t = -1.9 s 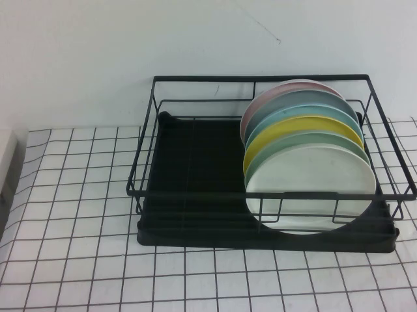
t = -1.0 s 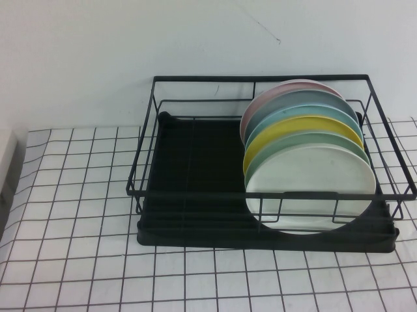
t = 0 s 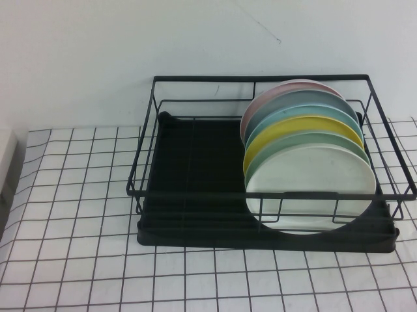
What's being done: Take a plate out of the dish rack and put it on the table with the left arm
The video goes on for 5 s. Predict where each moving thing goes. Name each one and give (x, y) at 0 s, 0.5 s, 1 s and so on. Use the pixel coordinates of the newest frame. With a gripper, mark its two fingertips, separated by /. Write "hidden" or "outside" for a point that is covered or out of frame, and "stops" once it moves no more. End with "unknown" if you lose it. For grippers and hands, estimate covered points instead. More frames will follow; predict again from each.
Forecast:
robot's left gripper: outside outside outside outside outside (53, 278)/(53, 278) (98, 225)/(98, 225) (194, 179)/(194, 179) (287, 164)/(290, 170) (290, 159)/(299, 182) (305, 126)/(314, 150)

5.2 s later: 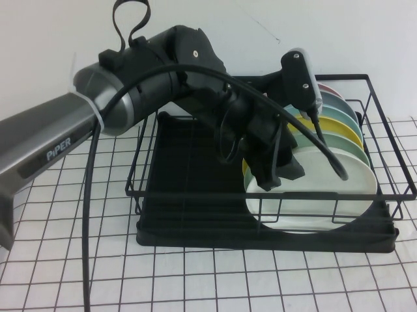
white plate: (311, 189) (311, 188) (318, 172) (324, 151) (296, 213) (302, 298) (297, 306) (292, 309) stops
robot's left gripper: (304, 142)/(312, 166) (303, 152)/(309, 172) (312, 150)/(314, 157) (325, 91)/(328, 99) (271, 180)/(278, 185) (288, 265)/(295, 269) (280, 277)/(290, 282) (262, 242)/(291, 264) (260, 168)/(264, 170) (182, 208)/(182, 208) (147, 245)/(147, 245)

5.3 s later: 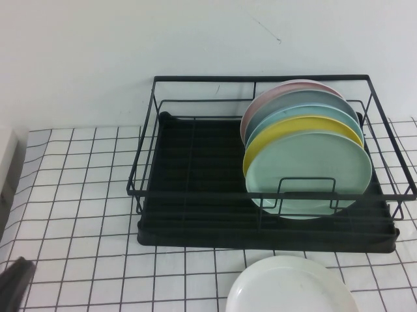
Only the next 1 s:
robot's left gripper: (39, 258)/(40, 258) outside outside

